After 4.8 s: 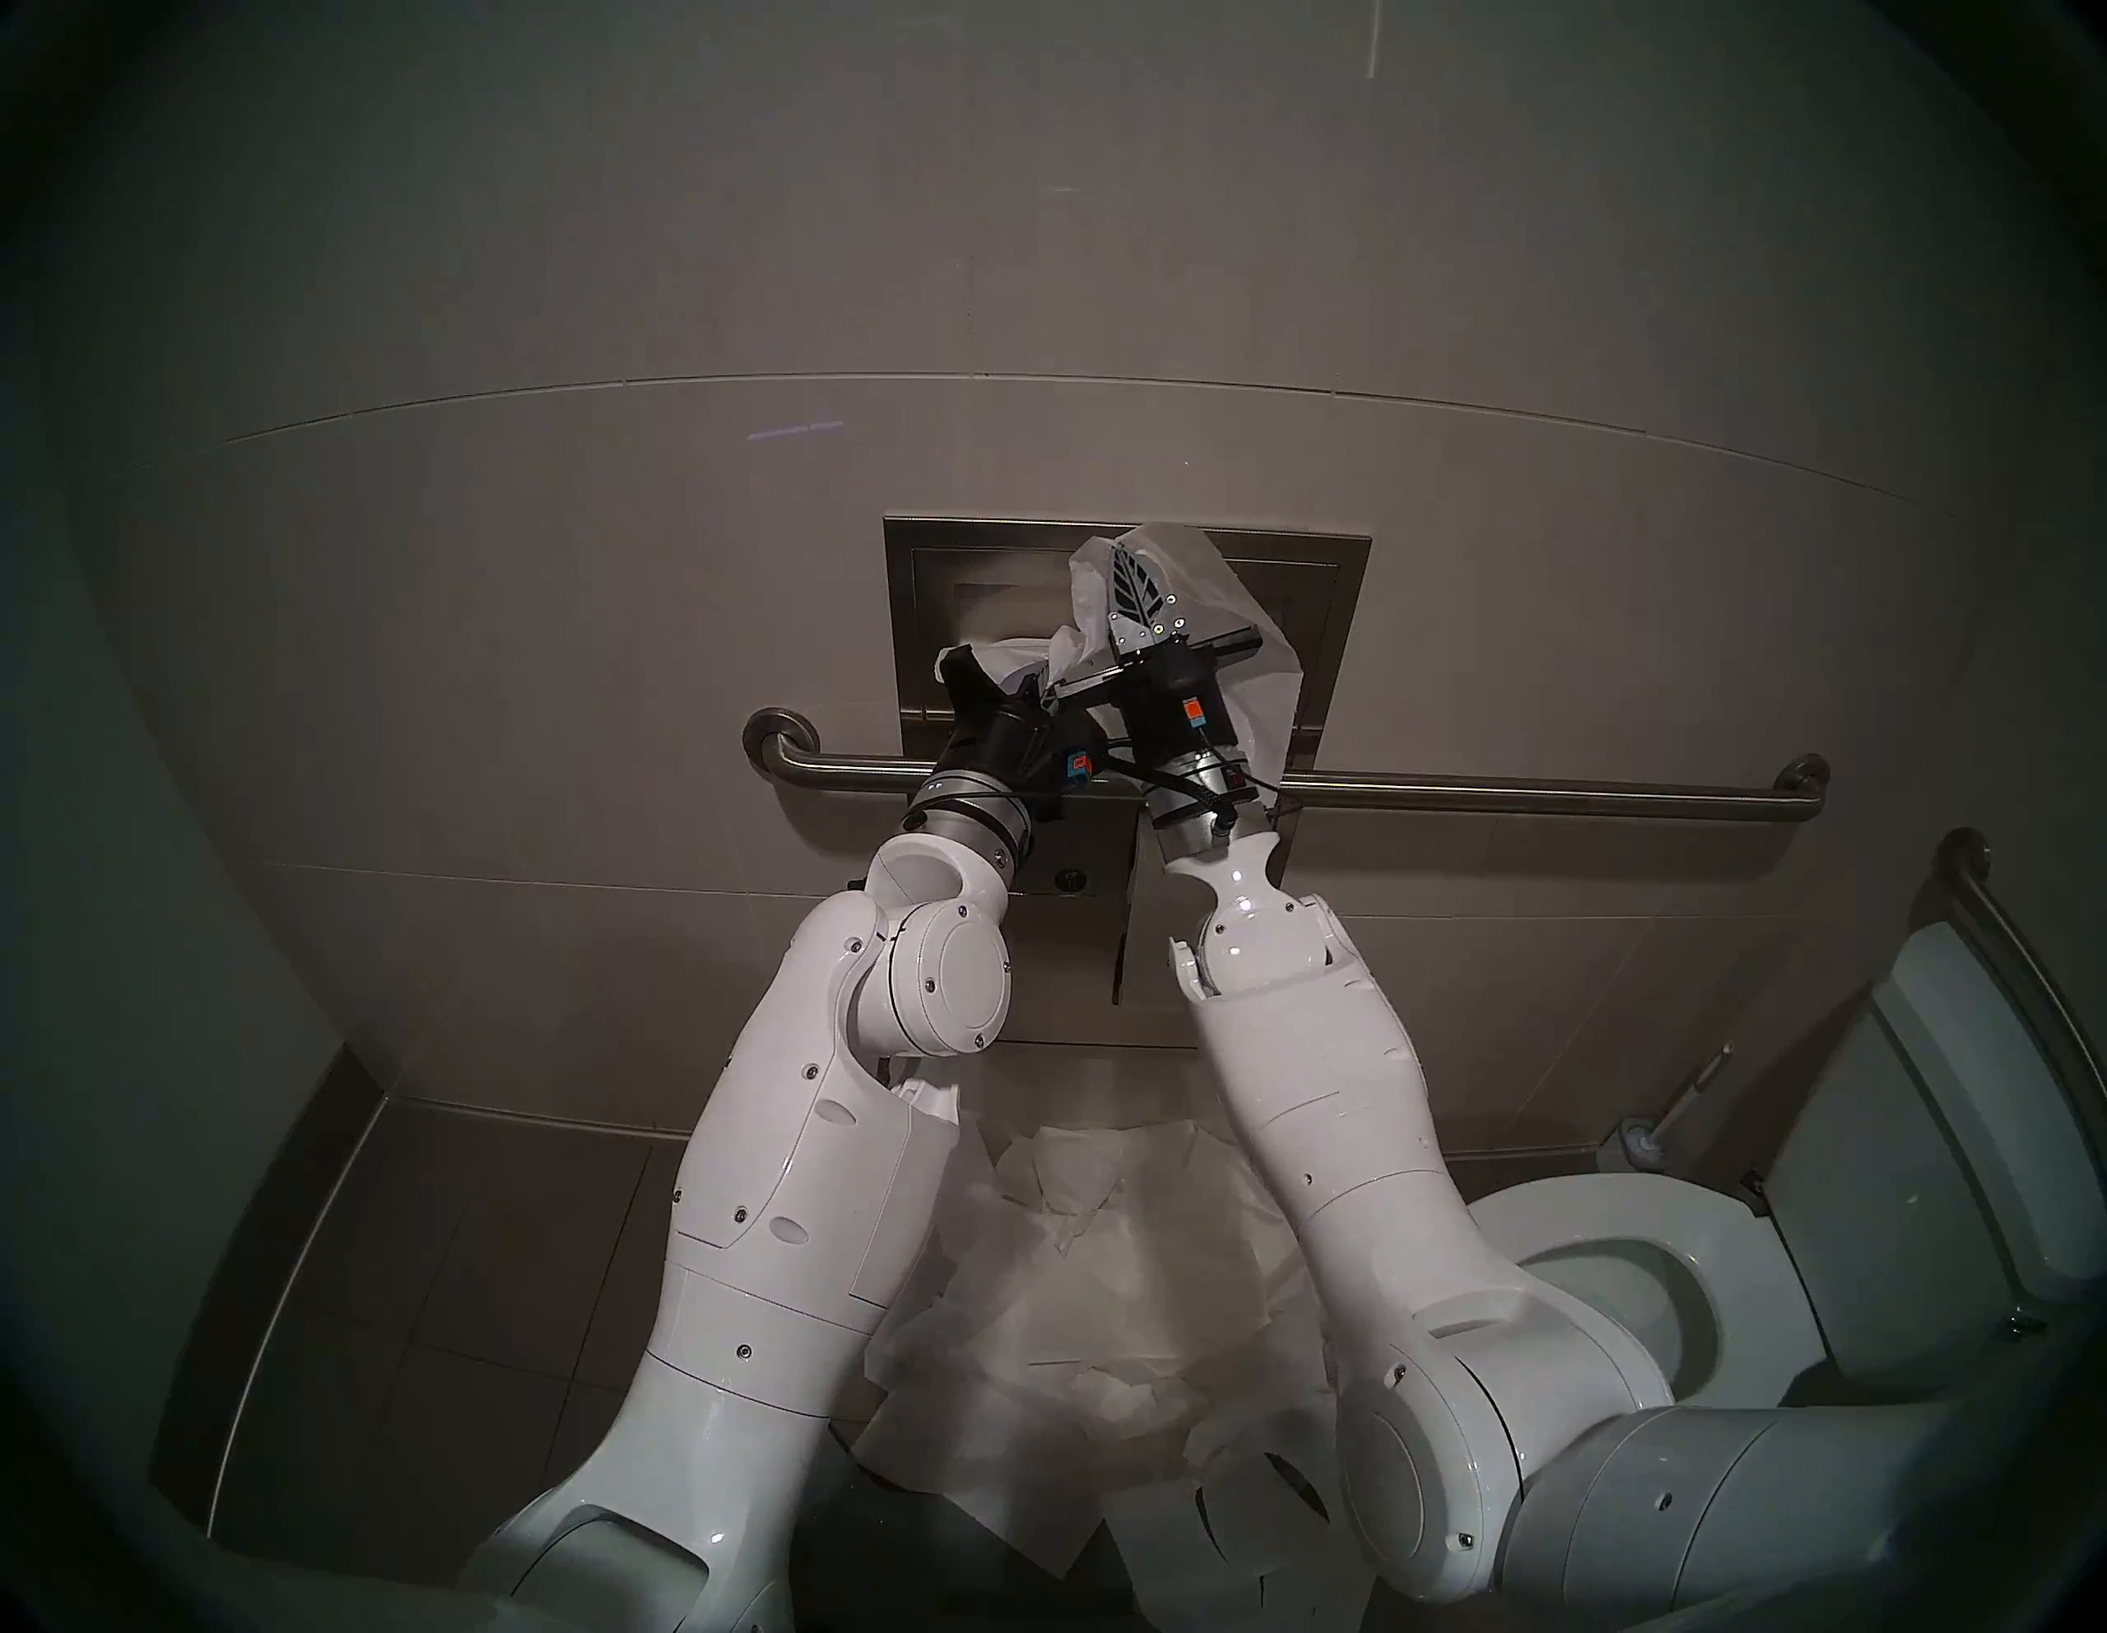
white paper toilet seat cover: (1142, 655) (1133, 603) (1116, 560) (1100, 518) (1086, 478) (1086, 449) (1094, 410) (1098, 382) (1098, 365) stops
robot's left gripper: (1036, 688)/(1038, 691) (992, 608)/(994, 611) (975, 543)/(977, 547) (977, 503)/(978, 506) (952, 464)/(954, 467) (958, 418)/(960, 421) (939, 370)/(941, 374) (942, 334)/(945, 337) (942, 308)/(944, 312) stops
robot's right gripper: (1133, 593)/(1131, 594) (1161, 509)/(1159, 510) (1138, 454)/(1135, 455) (1079, 434)/(1077, 435) (1127, 384)/(1124, 385) (1151, 334)/(1148, 336) (1151, 302)/(1148, 303) (1149, 271)/(1147, 273) (1160, 239)/(1158, 241) (1176, 223)/(1173, 225) (1163, 242)/(1160, 244)

